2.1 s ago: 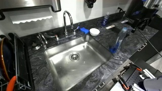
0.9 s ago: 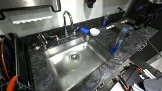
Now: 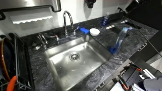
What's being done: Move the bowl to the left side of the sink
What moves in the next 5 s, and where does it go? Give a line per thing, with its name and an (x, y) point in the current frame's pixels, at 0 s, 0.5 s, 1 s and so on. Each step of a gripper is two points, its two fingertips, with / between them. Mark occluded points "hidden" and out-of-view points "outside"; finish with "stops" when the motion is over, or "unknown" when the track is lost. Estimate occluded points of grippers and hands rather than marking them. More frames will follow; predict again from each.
black robot gripper: (124, 16)/(128, 15) (117, 20)/(121, 19) (110, 24)/(113, 22) (103, 28)/(107, 26) (100, 32)/(103, 30) (98, 33)/(100, 32) (96, 33)/(98, 32) (95, 34)/(97, 33) (95, 34)/(97, 34) (95, 34)/(96, 35) (94, 34)/(95, 36)

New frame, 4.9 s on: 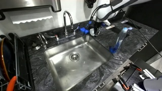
white bowl: (95, 32) (94, 32) (94, 32) (92, 30) (91, 29) (91, 29) (89, 32) (84, 36) (80, 40) (73, 51) (73, 62)
black robot gripper: (94, 34)/(95, 36) (94, 35)/(95, 36) (94, 35)/(95, 35) (93, 32)/(93, 33) (92, 31)/(93, 32) (93, 32)/(94, 33) (92, 35)/(92, 35) (88, 39)/(89, 40) (84, 44)/(85, 45) (79, 55)/(80, 56) (80, 66)/(82, 67)

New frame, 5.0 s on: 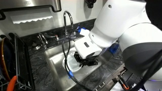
white bowl: (73, 62) (76, 66) (78, 67) (80, 68) (83, 79) (81, 82) (80, 84) (79, 86) (79, 88) stops
black robot gripper: (80, 66)/(82, 67) (83, 68)/(85, 70) (85, 69)/(87, 70) (88, 70)/(89, 71) (91, 79)/(92, 80) (89, 83)/(90, 84) (88, 85)/(90, 86) (87, 88)/(89, 89) (87, 90)/(89, 90) (84, 89)/(91, 90) (83, 89)/(93, 90)

